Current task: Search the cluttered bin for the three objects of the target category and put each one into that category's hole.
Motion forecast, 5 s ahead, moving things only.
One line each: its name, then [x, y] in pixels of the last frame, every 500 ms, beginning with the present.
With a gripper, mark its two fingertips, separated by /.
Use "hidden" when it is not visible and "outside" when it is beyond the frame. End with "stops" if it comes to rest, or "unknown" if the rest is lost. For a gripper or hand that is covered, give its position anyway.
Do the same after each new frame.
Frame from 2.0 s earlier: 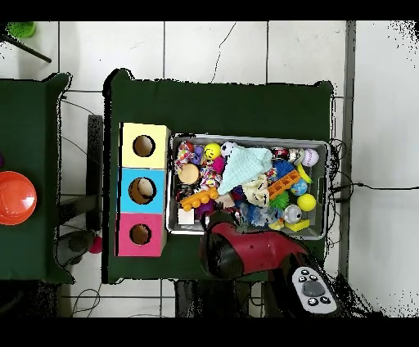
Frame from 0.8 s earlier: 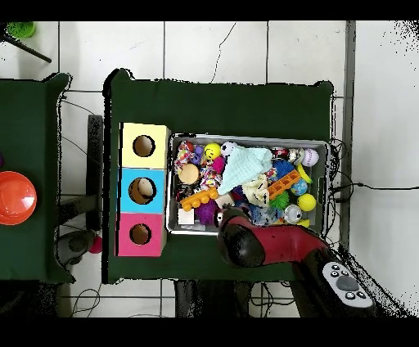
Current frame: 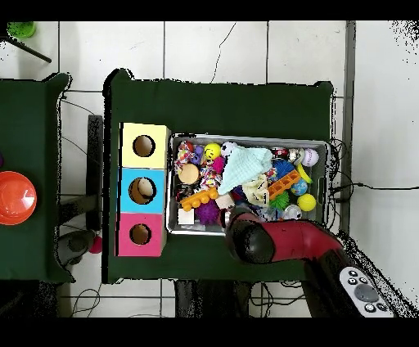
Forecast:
silver can: [292, 213] [292, 213] [292, 213] [294, 213] [298, 213] [300, 212] [306, 212] [316, 210] hidden hidden hidden
green spiky ball: [279, 200] [279, 200] [279, 200] [280, 200] [281, 200] [281, 199] [283, 194] [288, 195] stops
blue-grey plush toy: [266, 215] [269, 215] [272, 216] [274, 217] [278, 217] [281, 217] hidden hidden hidden hidden hidden
gripper: [236, 206]/[236, 206] [250, 206]/[250, 206] [258, 211]/[258, 211] [263, 211]/[263, 211] [266, 216]/[266, 216] [266, 215]/[266, 215] [278, 200]/[278, 200] [295, 198]/[295, 198] [297, 203]/[297, 203] [297, 218]/[297, 218] [295, 214]/[295, 214]

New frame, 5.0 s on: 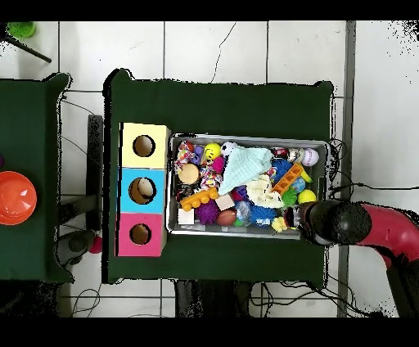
gripper: [295, 214]/[295, 214] [290, 200]/[290, 200] [272, 203]/[284, 201] [262, 209]/[274, 208] [266, 215]/[278, 213] [273, 218]/[285, 215] [273, 222]/[284, 218] [273, 227]/[285, 223] [276, 229]/[287, 224] [271, 228]/[282, 223] [269, 226]/[280, 221]

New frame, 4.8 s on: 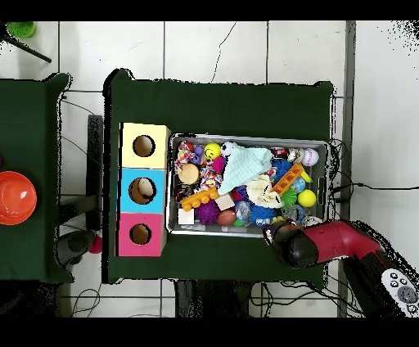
yellow plush duck: [280, 225] [280, 225] [280, 225] [280, 225] [281, 224] [284, 221] [286, 216] [282, 211] [271, 204] [241, 210] [210, 216]
gripper: [269, 227]/[280, 222] [270, 225]/[281, 220] [270, 225]/[280, 219] [277, 222]/[277, 222] [278, 222]/[278, 222] [283, 219]/[283, 219] [288, 213]/[288, 213] [278, 209]/[278, 209] [262, 202]/[262, 202] [240, 210]/[240, 210] [208, 215]/[208, 215]

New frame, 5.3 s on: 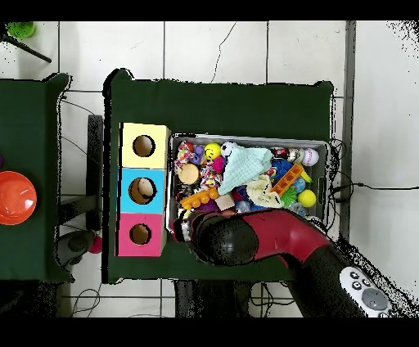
yellow plush duck: [187, 219] [182, 217] [181, 214] [172, 212] [156, 213] [143, 215] [144, 216] [149, 217] [149, 217] [146, 225] [140, 235]
gripper: [194, 217]/[194, 217] [185, 221]/[185, 221] [183, 219]/[183, 219] [176, 210]/[176, 210] [156, 213]/[156, 213] [142, 213]/[142, 213] [143, 216]/[143, 216] [149, 217]/[149, 217] [149, 217]/[149, 217] [149, 220]/[149, 220] [144, 234]/[144, 234]

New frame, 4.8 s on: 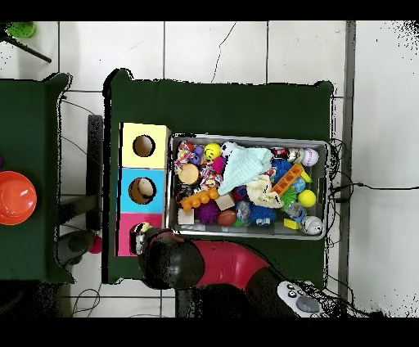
yellow plush duck: [143, 231] [137, 238] [132, 242] [130, 243] [134, 237] [137, 234] stops
gripper: [146, 231]/[146, 231] [138, 239]/[138, 239] [131, 243]/[131, 243] [128, 246]/[132, 245] [120, 249]/[135, 246] [120, 248]/[135, 246] [120, 247]/[135, 245] [122, 248]/[136, 245] [129, 247]/[129, 247] stops

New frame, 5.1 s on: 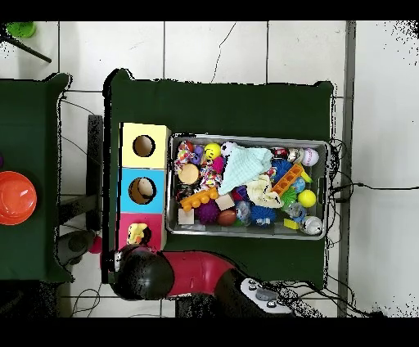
gripper: [128, 250]/[128, 250] [126, 248]/[126, 248] [129, 248]/[129, 248] [130, 251]/[130, 251] [133, 249]/[133, 249] [135, 246]/[135, 246] [137, 245]/[137, 245] [136, 250]/[136, 250] [136, 256]/[136, 256] [132, 250]/[132, 250] [123, 246]/[123, 246]

